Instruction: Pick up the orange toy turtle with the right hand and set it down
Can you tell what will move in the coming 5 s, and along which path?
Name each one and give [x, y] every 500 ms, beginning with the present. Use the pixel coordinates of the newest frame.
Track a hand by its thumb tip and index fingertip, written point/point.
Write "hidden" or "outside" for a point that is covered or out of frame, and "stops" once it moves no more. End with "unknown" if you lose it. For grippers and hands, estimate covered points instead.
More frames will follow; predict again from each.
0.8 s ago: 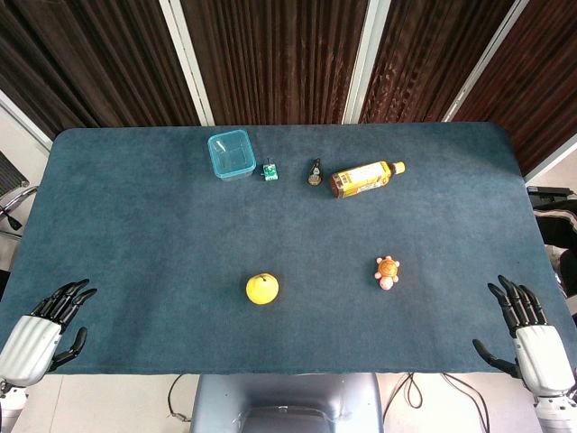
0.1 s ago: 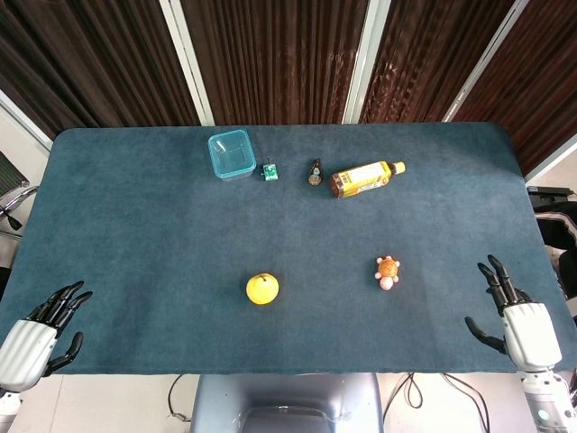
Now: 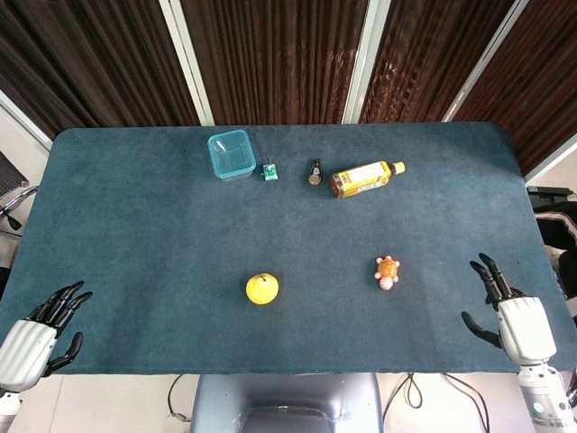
orange toy turtle: [387, 272] [387, 272] [387, 272] [385, 271] [387, 274] [393, 276] [396, 277] [397, 278] [397, 278] [402, 283] [406, 286]
left hand: [81, 333]/[93, 292] [71, 334]/[82, 294] [62, 334]/[73, 294] [56, 335]/[67, 296] [55, 336]/[66, 297] [57, 336]/[68, 298] stops
right hand: [463, 312]/[471, 262] [432, 290]/[431, 257] [408, 282]/[404, 252] [390, 282]/[386, 254] [386, 284]/[384, 264] [391, 284]/[391, 267] [395, 288]/[395, 254] [397, 292]/[395, 247] [394, 293]/[391, 264] [396, 294]/[396, 274] [399, 295]/[402, 278]

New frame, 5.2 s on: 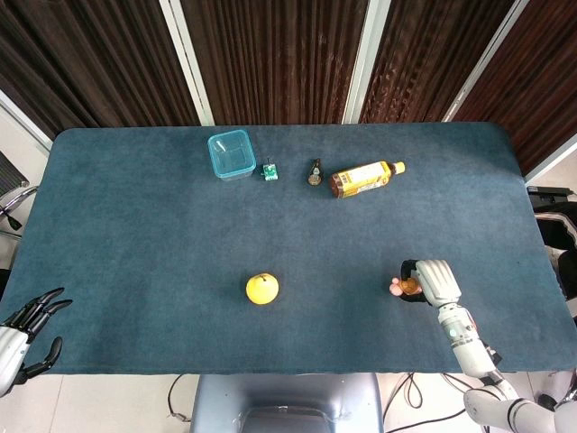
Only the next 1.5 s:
right hand: [400, 295]/[403, 279] [407, 304]/[407, 261] [455, 323]/[472, 266] [486, 335]/[513, 273]

